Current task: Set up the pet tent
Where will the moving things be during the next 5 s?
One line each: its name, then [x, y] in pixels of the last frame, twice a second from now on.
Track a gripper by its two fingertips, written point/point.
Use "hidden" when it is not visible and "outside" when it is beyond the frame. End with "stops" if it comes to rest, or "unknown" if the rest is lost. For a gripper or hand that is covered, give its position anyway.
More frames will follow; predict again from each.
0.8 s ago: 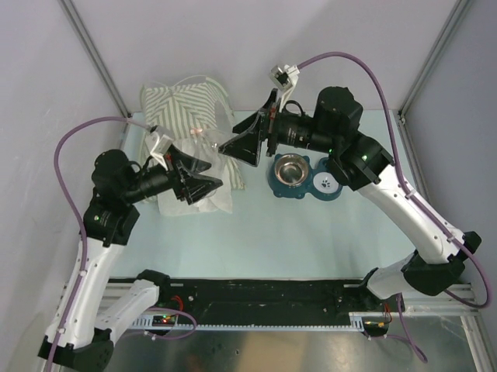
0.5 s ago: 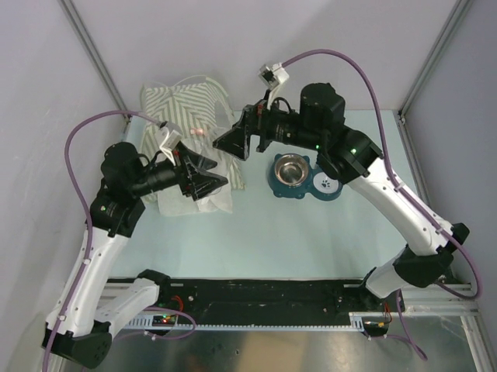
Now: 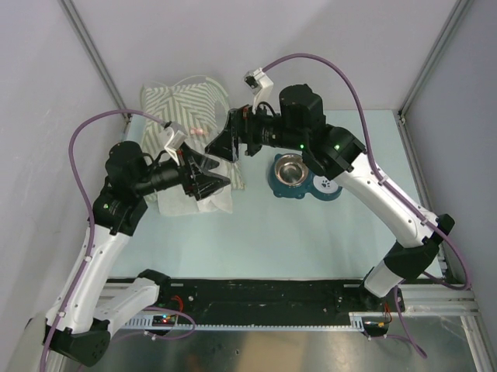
clear plastic water bottle: [213, 157] [218, 157] [249, 154] [315, 150] [334, 145] [333, 144] [332, 145] [332, 146] hidden hidden hidden
robot's left gripper: [220, 164]/[230, 179] [214, 157]/[230, 176] [200, 162]/[220, 178] [196, 167]/[217, 181] [195, 169]/[217, 182] [196, 170]/[218, 182] stops
robot's right gripper: [207, 148]/[225, 137] [211, 148]/[226, 141] [246, 135]/[265, 133] [318, 133]/[340, 135] [333, 124]/[355, 127] [328, 126]/[349, 129] [327, 129]/[347, 132] [325, 130]/[344, 133] [325, 132]/[345, 136] stops

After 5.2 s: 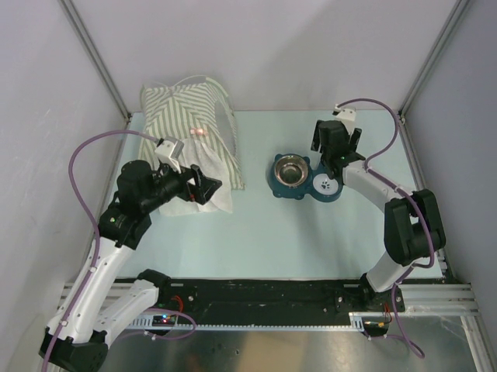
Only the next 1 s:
robot's left gripper: [198, 172]/[220, 181] [196, 172]/[219, 180] [144, 184]/[172, 177]
robot's right gripper: [323, 140]/[346, 145] [322, 133]/[349, 139] [352, 137]/[383, 148]

